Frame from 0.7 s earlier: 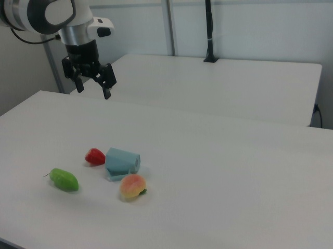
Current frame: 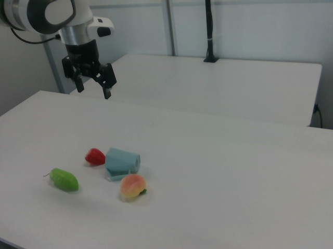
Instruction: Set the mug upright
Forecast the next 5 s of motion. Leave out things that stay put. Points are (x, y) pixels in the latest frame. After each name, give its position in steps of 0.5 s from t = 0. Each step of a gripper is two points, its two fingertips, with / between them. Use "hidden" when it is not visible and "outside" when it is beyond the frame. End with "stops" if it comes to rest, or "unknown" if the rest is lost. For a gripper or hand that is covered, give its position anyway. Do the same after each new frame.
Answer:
light blue hexagonal mug: (122, 163) (122, 163) (122, 163) (122, 163) (122, 163) (122, 163) (122, 163) (122, 162) (120, 160) (118, 156) (113, 132)
gripper: (108, 97)/(83, 92) (106, 97)/(81, 92) (93, 95)/(70, 92) (85, 104)/(67, 104) (92, 129)/(76, 133) (108, 144)/(94, 151) (120, 146)/(108, 154) (130, 153)/(119, 163) (130, 154)/(127, 157) (128, 154)/(127, 154) (121, 132)/(119, 132)

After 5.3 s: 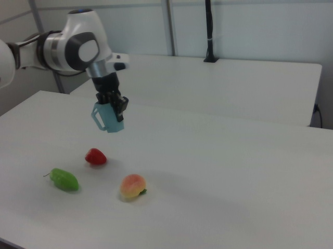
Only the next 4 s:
light blue hexagonal mug: (109, 117) (125, 128) (141, 139) (156, 149) stops
gripper: (121, 121)/(119, 120) (150, 129)/(148, 128) (170, 143)/(168, 142) (169, 151)/(167, 150) (174, 152)/(161, 150) (175, 124)/(151, 120) (135, 99)/(113, 86) (91, 88)/(73, 76) (101, 90)/(80, 82)

